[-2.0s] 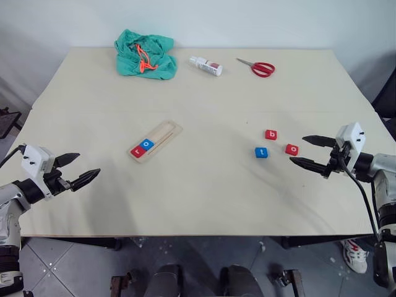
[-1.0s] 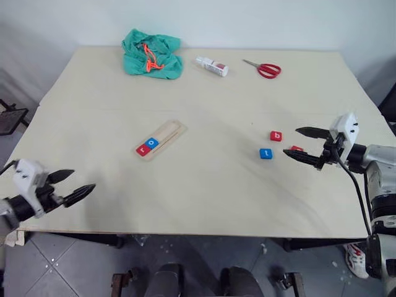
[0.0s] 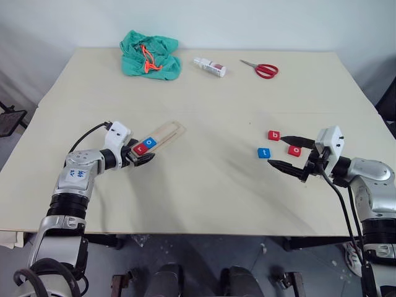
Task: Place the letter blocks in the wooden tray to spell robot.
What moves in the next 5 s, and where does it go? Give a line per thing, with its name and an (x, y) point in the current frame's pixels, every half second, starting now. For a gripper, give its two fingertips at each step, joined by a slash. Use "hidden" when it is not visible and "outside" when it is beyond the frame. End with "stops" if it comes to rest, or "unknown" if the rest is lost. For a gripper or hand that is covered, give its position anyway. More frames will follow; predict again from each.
wooden tray: (158, 141) (160, 143) (205, 175) (221, 187) (223, 189) (223, 189) (222, 189) (222, 188) (220, 187) (219, 188) (216, 188)
red letter r block: (140, 149) (142, 152) (180, 176) (195, 184) (199, 185) (198, 183) (197, 183) (197, 183) (196, 183) (194, 183) (192, 183)
blue letter o block: (149, 143) (152, 145) (194, 173) (210, 184) (213, 186) (213, 184) (212, 184) (212, 184) (210, 184) (209, 184) (206, 184)
red letter b block: (273, 135) (274, 135) (280, 137) (282, 137) (282, 137) (282, 137) (280, 137) (280, 137) (278, 137) (275, 136) (273, 135)
red letter o block: (295, 150) (295, 151) (301, 153) (302, 153) (302, 153) (302, 153) (301, 153) (301, 153) (299, 152) (296, 152) (294, 150)
left gripper: (139, 141)/(155, 154) (140, 145)/(155, 158) (183, 168)/(189, 189) (200, 175)/(201, 199) (204, 174)/(204, 200) (195, 160)/(195, 187) (189, 165)/(190, 194) (183, 163)/(184, 192) (184, 160)/(185, 191) (188, 160)/(190, 190) (188, 159)/(191, 190)
right gripper: (280, 138)/(267, 161) (282, 134)/(270, 157) (285, 160)/(280, 187) (284, 172)/(280, 200) (286, 168)/(280, 196) (299, 160)/(288, 184) (313, 158)/(290, 171) (314, 160)/(290, 171) (314, 154)/(289, 165) (295, 124)/(270, 128) (284, 127)/(264, 131)

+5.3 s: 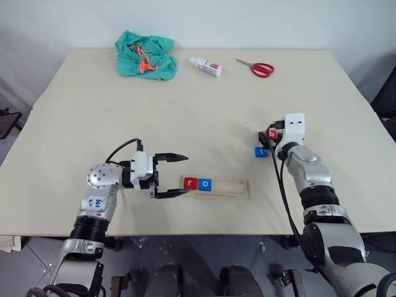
red letter b block: (272, 134) (266, 137) (273, 161) (274, 181) (272, 189) (270, 189) (272, 190) (272, 191) (273, 189) (251, 168) (231, 183)
red letter o block: (292, 150) (292, 150) (294, 150) (296, 151) (297, 151) (296, 151) (298, 152) (299, 152) (300, 153) hidden (299, 152)
left gripper: (189, 158)/(191, 189) (187, 159)/(189, 190) (185, 162)/(186, 193) (184, 163)/(184, 193) (184, 162)/(184, 192) (185, 164)/(184, 194) (183, 167)/(181, 197) (180, 168)/(178, 199) (180, 167)/(178, 198) (182, 163)/(181, 194) (177, 166)/(177, 197)
right gripper: (277, 129)/(260, 133) (270, 132)/(258, 136) (278, 158)/(265, 160) (279, 176)/(266, 178) (282, 181)/(263, 183) (285, 177)/(268, 191) (279, 177)/(272, 201) (272, 178)/(268, 202) (272, 182)/(270, 195) (250, 161)/(247, 175) (230, 176)/(227, 190)

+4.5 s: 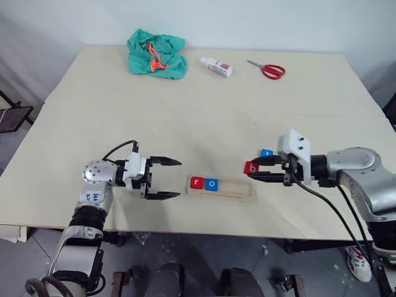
red letter b block: (251, 168) (231, 183) (226, 186) (225, 186) (224, 186) (219, 185) stops
right gripper: (250, 161)/(247, 175) (230, 176)/(227, 190) (223, 175)/(220, 196) (229, 176)/(227, 196) (242, 184)/(241, 188) (229, 184)/(228, 188) (237, 174)/(235, 179) (285, 162)/(269, 172) (326, 170)/(299, 175) (328, 170)/(300, 175) (321, 152)/(294, 156)

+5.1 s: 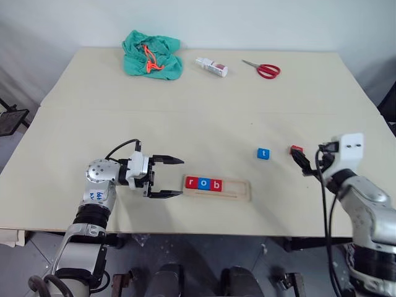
red letter o block: (296, 151) (296, 150) (292, 151) (289, 153) (290, 178) (278, 193) (274, 197) (274, 197) (274, 197) (273, 196) (264, 187)
right gripper: (318, 146)/(291, 149) (302, 143)/(282, 145) (299, 147)/(282, 150) (296, 152)/(283, 154) (297, 177)/(283, 181) (285, 192)/(271, 195) (286, 196)/(263, 204) (284, 192)/(269, 210) (277, 186)/(274, 211) (269, 182)/(272, 209) (263, 177)/(263, 197)

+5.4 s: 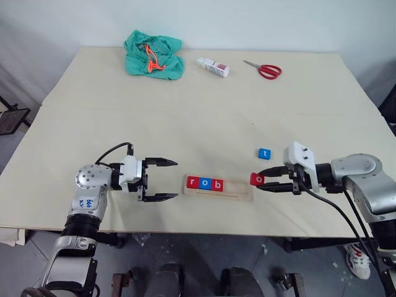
red letter o block: (257, 179) (238, 183) (230, 186) (230, 186) (229, 186) (229, 186) (230, 186) (231, 186) (230, 186) (228, 186) (226, 186)
right gripper: (258, 173)/(256, 187) (239, 177)/(237, 190) (231, 180)/(229, 193) (232, 170)/(230, 194) (238, 180)/(236, 195) (230, 190)/(228, 194) (226, 190)/(224, 192) (258, 173)/(253, 180) (284, 162)/(265, 173) (277, 153)/(258, 162) (265, 146)/(247, 153)

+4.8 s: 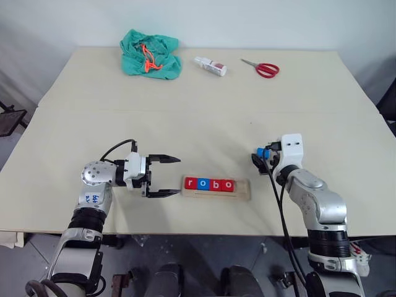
blue letter t block: (263, 153) (257, 154) (260, 164) (267, 181) (271, 191) (271, 190) (271, 190) (270, 189) (258, 184) (246, 182) (245, 184)
left gripper: (181, 160)/(181, 190) (180, 161)/(181, 191) (179, 164)/(180, 193) (178, 167)/(179, 197) (178, 167)/(178, 197) (176, 168)/(177, 198) stops
right gripper: (269, 147)/(252, 154) (262, 148)/(248, 154) (265, 160)/(253, 164) (273, 178)/(260, 182) (277, 186)/(255, 193) (276, 182)/(264, 200) (274, 178)/(272, 204) (267, 179)/(268, 199) (259, 178)/(258, 191) (247, 175)/(246, 189) (246, 178)/(244, 191)

